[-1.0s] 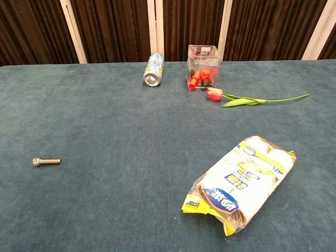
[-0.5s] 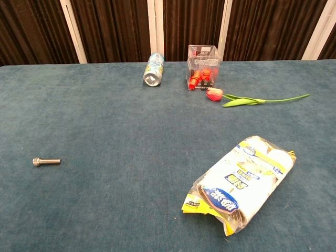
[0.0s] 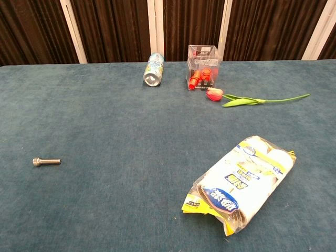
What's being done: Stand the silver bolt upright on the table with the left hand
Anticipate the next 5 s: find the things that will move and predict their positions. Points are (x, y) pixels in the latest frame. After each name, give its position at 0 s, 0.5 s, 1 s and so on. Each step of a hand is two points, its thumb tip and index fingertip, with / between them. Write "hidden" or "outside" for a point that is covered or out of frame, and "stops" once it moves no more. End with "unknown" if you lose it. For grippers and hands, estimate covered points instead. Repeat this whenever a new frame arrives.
silver bolt: (46, 162) (46, 162) (46, 162) (46, 162) (46, 162) (46, 162) (46, 162) (45, 163) (43, 157) (44, 145) (45, 132)
left robot hand: outside outside (13, 137)/(33, 110) (40, 157)/(54, 136) (48, 167)/(57, 150) (52, 166)/(59, 154) (58, 167)/(62, 157) (56, 166)/(57, 159) (53, 159)/(54, 153) (49, 144)/(51, 137) (45, 128)/(47, 121)

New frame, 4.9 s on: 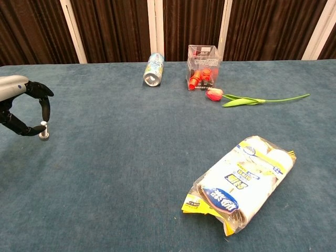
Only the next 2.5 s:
silver bolt: (44, 131) (50, 136) (46, 144) (43, 149) stops
left robot hand: (45, 127)/(46, 120) (49, 131)/(49, 124) (44, 139)/(44, 133) (39, 144)/(40, 138) (24, 142)/(41, 117) outside

